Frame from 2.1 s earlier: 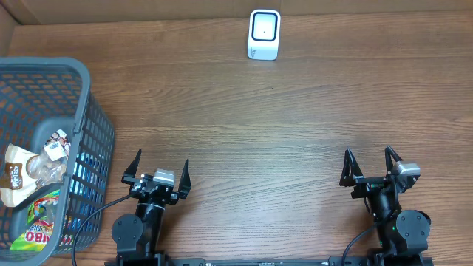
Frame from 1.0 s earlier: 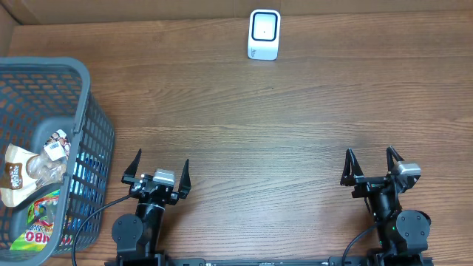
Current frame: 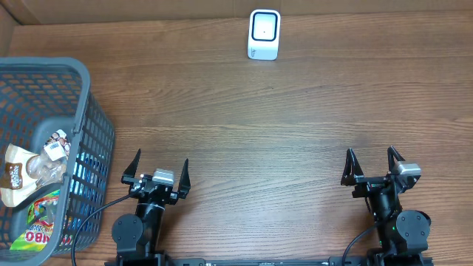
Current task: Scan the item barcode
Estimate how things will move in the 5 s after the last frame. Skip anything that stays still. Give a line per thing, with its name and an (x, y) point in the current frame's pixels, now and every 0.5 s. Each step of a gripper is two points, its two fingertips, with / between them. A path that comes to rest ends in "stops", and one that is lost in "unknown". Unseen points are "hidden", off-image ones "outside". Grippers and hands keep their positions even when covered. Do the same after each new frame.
beige and brown snack pouch: (36, 168) (36, 168) (36, 168) (36, 168) (36, 168) (36, 168) (36, 168) (38, 166) (43, 155) (25, 103) (136, 116)
long blue snack wrapper: (83, 181) (83, 181) hidden hidden hidden (83, 181) (83, 181) (83, 181) (83, 181) (83, 193) hidden
robot's left gripper: (141, 152)/(182, 160) (138, 150)/(178, 154) (116, 110)/(162, 111) (123, 94)/(169, 98) (76, 109)/(119, 87) outside/(10, 156) (23, 196)/(30, 159) (43, 190)/(51, 156) (56, 161)/(57, 160) outside (162, 124)/(162, 124)
robot's right gripper: (350, 149)/(388, 148) (352, 148)/(390, 146) (375, 122)/(423, 119) (358, 92)/(404, 91) (338, 89)/(378, 89) (337, 89)/(377, 89) (333, 89)/(372, 91) (333, 94)/(372, 96) (333, 96)/(372, 98) (333, 94)/(372, 96) (333, 92)/(372, 94)

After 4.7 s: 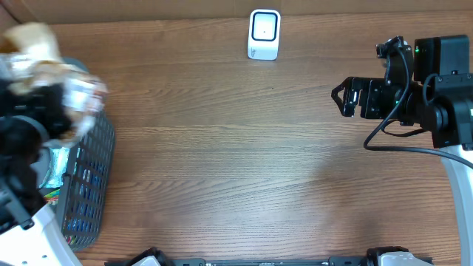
beige and brown snack pouch: (56, 81) (188, 140) (194, 141) stops
small teal packet: (55, 167) (55, 167) (55, 167) (55, 167) (56, 168) (58, 162) (70, 108) (117, 60) (244, 133) (238, 143) (238, 143)
robot's left gripper: (56, 91)/(56, 91) (183, 140)/(183, 140) (159, 92)/(187, 87) outside/(16, 117) (35, 179)/(50, 153) (67, 177)/(69, 173) (21, 129)/(21, 129) (143, 74)/(143, 74) (226, 146)/(236, 145) (191, 105)/(219, 98) (23, 159)/(57, 122)

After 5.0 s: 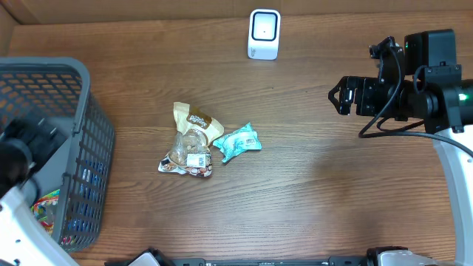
long blue snack wrapper: (84, 196) (83, 195) (81, 193) (79, 191) (81, 85) (228, 120) (245, 153) (252, 166) stops
robot's left gripper: (23, 159)/(57, 122) (44, 199)/(62, 165) (80, 208)/(96, 180) (84, 182)/(85, 182) (86, 82)/(86, 82) (239, 124)/(239, 124) (249, 162)/(265, 162) (170, 79)/(188, 75) outside/(25, 149) (42, 244)/(53, 204) (56, 235)/(58, 221)

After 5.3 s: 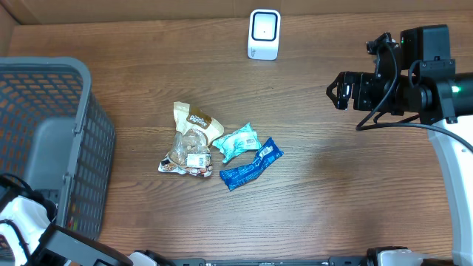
small teal packet: (238, 143) (238, 143) (238, 143) (238, 143) (238, 143) (238, 143) (237, 143) (232, 146) (232, 146) (232, 146) (231, 150)
green Haribo candy bag: (43, 223) (98, 134) (192, 85) (260, 103) (269, 86) (270, 64) (271, 62) (250, 112) (244, 109) (245, 110) (253, 118)
robot's left gripper: (61, 215)/(61, 214) (20, 102)/(20, 102) (196, 96)/(196, 96) (272, 116)/(272, 116) (253, 84)/(253, 84) (256, 25)/(256, 25) (265, 12)/(265, 12) (249, 56)/(269, 57) (228, 85)/(254, 90) (234, 104)/(257, 108) (252, 117)/(252, 117)

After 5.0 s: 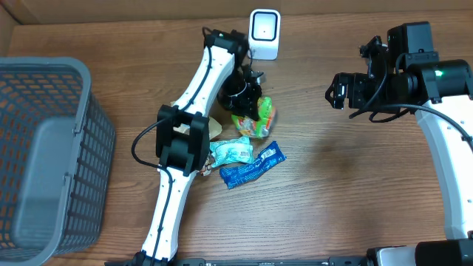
green Haribo candy bag: (253, 118) (260, 68) (260, 51) (259, 34) (254, 19) (257, 13) (258, 15) (253, 72) (255, 76) (265, 83) (322, 115)
robot's left gripper: (254, 118)/(254, 118) (254, 57)/(254, 57) (257, 35)/(257, 35) (246, 35)/(246, 35) (251, 19)/(251, 19) (256, 16)/(256, 16) (256, 15)/(257, 15) (262, 36)/(262, 36) (242, 43)/(256, 43) (248, 68)/(260, 69) (326, 101)/(338, 104)
robot's right gripper: (327, 96)/(364, 100) (327, 96)/(364, 100) (327, 95)/(364, 99) (327, 95)/(364, 99) (327, 95)/(364, 99) (327, 95)/(364, 99) (335, 88)/(371, 94) (377, 74)/(414, 88) (388, 74)/(425, 89) stops

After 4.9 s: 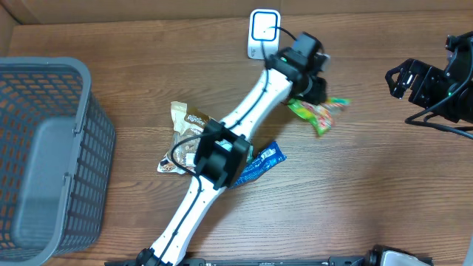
long blue snack wrapper: (253, 167) (253, 167) (253, 167) (253, 167) (253, 167) (253, 167) (253, 167) (253, 167) (268, 154) (269, 151) (265, 150)
green Haribo candy bag: (319, 113) (338, 122) (338, 122) (359, 123) (395, 124) (400, 124) stops
robot's left gripper: (314, 94)/(325, 97) (260, 36)/(280, 33) (166, 26)/(203, 22) (154, 35)/(195, 31) (153, 38)/(198, 33) (153, 33)/(198, 28) stops
robot's right gripper: (387, 76)/(424, 91) (378, 79)/(412, 96) (327, 103)/(348, 111) (328, 117)/(352, 126) (383, 118)/(411, 134) (356, 72)/(380, 89) (265, 141)/(282, 147) (255, 164)/(266, 170) (278, 117)/(288, 122) (285, 131)/(302, 144) (269, 144)/(274, 149)

